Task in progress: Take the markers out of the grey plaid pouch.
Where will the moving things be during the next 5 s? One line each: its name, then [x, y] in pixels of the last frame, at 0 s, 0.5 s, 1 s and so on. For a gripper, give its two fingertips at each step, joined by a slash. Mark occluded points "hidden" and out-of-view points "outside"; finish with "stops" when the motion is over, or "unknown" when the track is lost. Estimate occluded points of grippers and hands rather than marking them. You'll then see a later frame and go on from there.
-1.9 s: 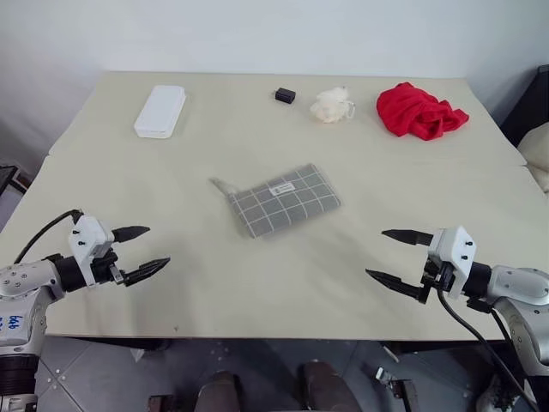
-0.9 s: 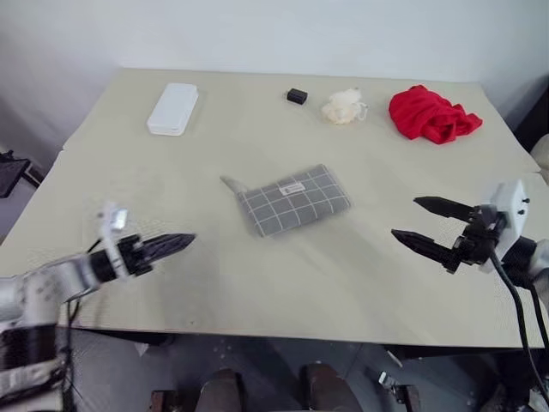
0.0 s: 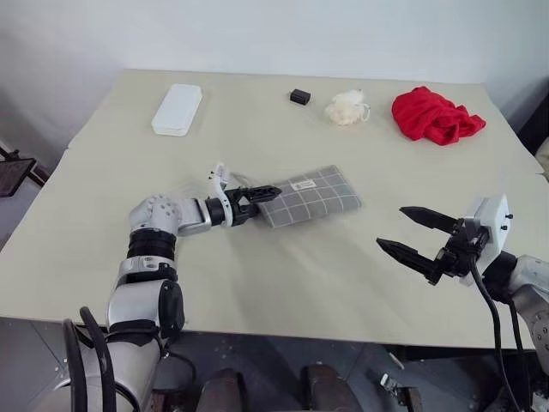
grey plaid pouch: [306, 197] [318, 195] [299, 213] [288, 236] [286, 235] [287, 234] [288, 232] [292, 233] [290, 198] [319, 216] [331, 223]
left gripper: [272, 202]/[282, 191] [278, 205]/[283, 200] [256, 217]/[260, 214] [241, 238]/[246, 234] [220, 236]/[226, 233] [243, 231]/[251, 226] [262, 227]/[271, 223] [270, 231]/[276, 228] [265, 202]/[270, 201] [289, 215]/[292, 217] [300, 219]/[303, 222]
right gripper: [399, 209]/[376, 239] [398, 213]/[373, 243] [399, 215]/[373, 245] [389, 225]/[367, 256] [361, 222]/[353, 235] [339, 232]/[336, 234] [333, 234]/[331, 235] [337, 237]/[335, 239] [370, 221]/[366, 227] [369, 183]/[353, 206] [309, 177]/[310, 187]

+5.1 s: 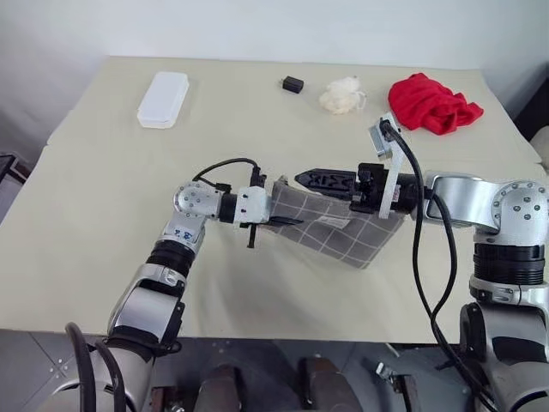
grey plaid pouch: [333, 223] [341, 209] [340, 209] [328, 202] [310, 190] [313, 190] [321, 181] [337, 182] [344, 188] [340, 194] [336, 209]
left gripper: [301, 219]/[305, 221] [308, 206]/[311, 208] [307, 208]/[311, 211] [297, 203]/[300, 204] [281, 196]/[285, 196] [284, 195]/[288, 196] [290, 186]/[294, 186] [305, 186]/[308, 187] [314, 191]/[318, 193] [309, 196]/[312, 198] [304, 205]/[307, 209]
right gripper: [294, 178]/[300, 184] [282, 161]/[288, 170] [282, 160]/[285, 162] [323, 153]/[324, 155] [374, 149]/[376, 152] [411, 152]/[412, 155] [455, 175]/[443, 181] [415, 164]/[413, 168] [350, 163]/[348, 166] [355, 177]/[354, 180] [344, 210]/[343, 215]

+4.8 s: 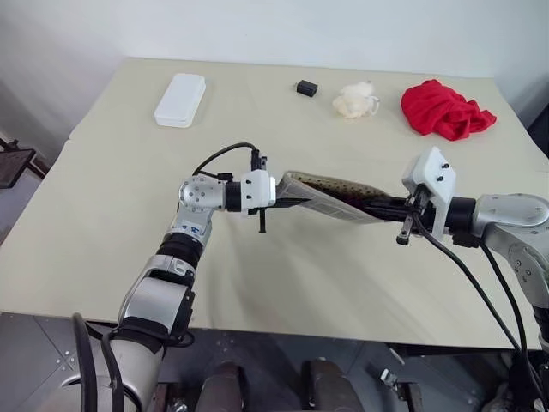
grey plaid pouch: [339, 198] [333, 226] [333, 228] [330, 226] [325, 215] [321, 202] [325, 203] [327, 208] [325, 208] [332, 214] [336, 222]
black marker with red cap: hidden [330, 227] [333, 226] [332, 229] [347, 218] [423, 182] [476, 206] [460, 258] [453, 260] stops
left gripper: [309, 198]/[312, 200] [298, 216]/[298, 222] [298, 215]/[298, 221] [298, 212]/[298, 218] [295, 210]/[297, 214] [290, 206]/[293, 209] [291, 208]/[294, 211] [293, 210]/[297, 213] [291, 209]/[294, 212] [298, 213]/[301, 216] [302, 215]/[304, 219]
right gripper: [356, 202]/[354, 205] [326, 222]/[325, 230] [321, 220]/[323, 238] [321, 220]/[323, 236] [340, 210]/[339, 224] [417, 178]/[412, 190] [468, 204]/[462, 211] [459, 221]/[446, 237] [440, 165]/[416, 198] [377, 203]/[369, 217] [340, 223]/[338, 230]

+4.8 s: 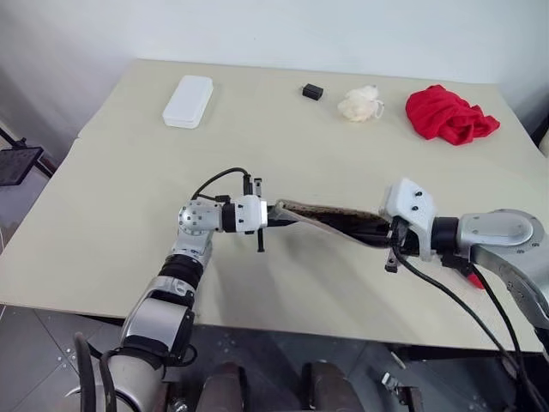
grey plaid pouch: [337, 222] [335, 222] [332, 221] [330, 221] [334, 219] [334, 213] [331, 213] [334, 215] stops
right gripper: [343, 224]/[341, 230] [335, 222]/[333, 230] [327, 220]/[324, 229] [321, 218]/[317, 229] [324, 216]/[321, 222] [378, 178]/[375, 185] [380, 182]/[375, 202] [354, 204]/[349, 221] [348, 213]/[342, 221] [356, 211]/[349, 233] [362, 201]/[356, 214]

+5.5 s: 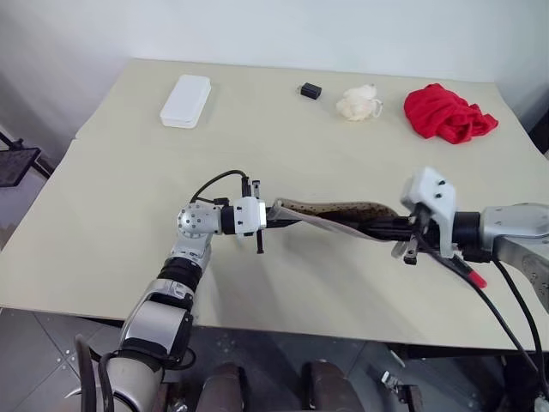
grey plaid pouch: [336, 219] [336, 221] [334, 226] [333, 225] [332, 223] [334, 222] [334, 220] [329, 216] [324, 212] [318, 208] [281, 199]
green highlighter: [351, 223] [351, 226] [347, 224] [346, 222] [347, 219] [351, 220] [352, 218] [369, 227] [398, 246] [427, 264] [436, 262]
left gripper: [302, 215]/[305, 219] [301, 216]/[304, 220] [301, 215]/[303, 221] [302, 214]/[303, 220] [300, 212]/[302, 218] [300, 214]/[302, 219] [298, 216]/[301, 220] [294, 215]/[297, 218] [291, 212]/[294, 214] [288, 209]/[292, 210] [256, 205]/[260, 204]
right gripper: [347, 221]/[346, 226] [330, 216]/[329, 227] [334, 213]/[331, 241] [329, 214]/[326, 231] [331, 213]/[329, 226] [347, 213]/[346, 228] [364, 209]/[362, 228] [385, 220]/[382, 237] [413, 242]/[407, 254] [441, 264]/[432, 270] [447, 245]/[420, 270]

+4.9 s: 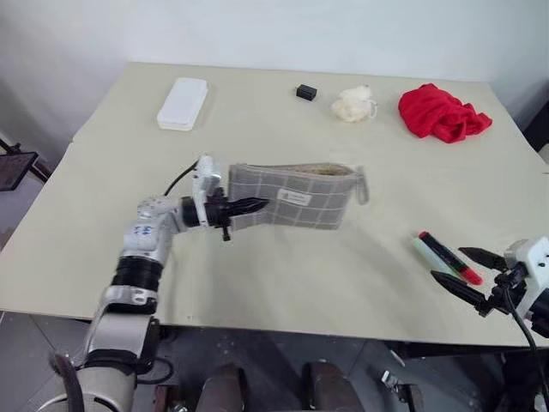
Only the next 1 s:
grey plaid pouch: [293, 197] [233, 208] [188, 218]
green highlighter: [437, 262] [433, 264] [425, 262]
left gripper: [266, 201]/[270, 201] [216, 221]/[221, 216] [154, 221]/[172, 235]
right gripper: [458, 249]/[430, 271] [401, 229]/[379, 264] [401, 233]/[383, 273]

